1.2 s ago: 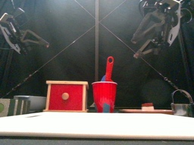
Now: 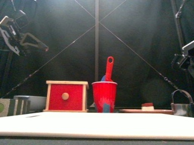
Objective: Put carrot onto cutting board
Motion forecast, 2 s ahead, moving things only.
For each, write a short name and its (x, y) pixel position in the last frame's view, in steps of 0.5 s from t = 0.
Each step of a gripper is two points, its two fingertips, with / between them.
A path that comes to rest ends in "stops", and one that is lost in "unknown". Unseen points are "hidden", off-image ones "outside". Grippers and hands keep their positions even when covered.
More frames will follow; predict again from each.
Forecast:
orange toy carrot: hidden hidden (162, 87) (130, 100) (112, 107)
right gripper: outside outside (149, 88)/(174, 85) (117, 100)/(140, 102) (101, 102)/(129, 114)

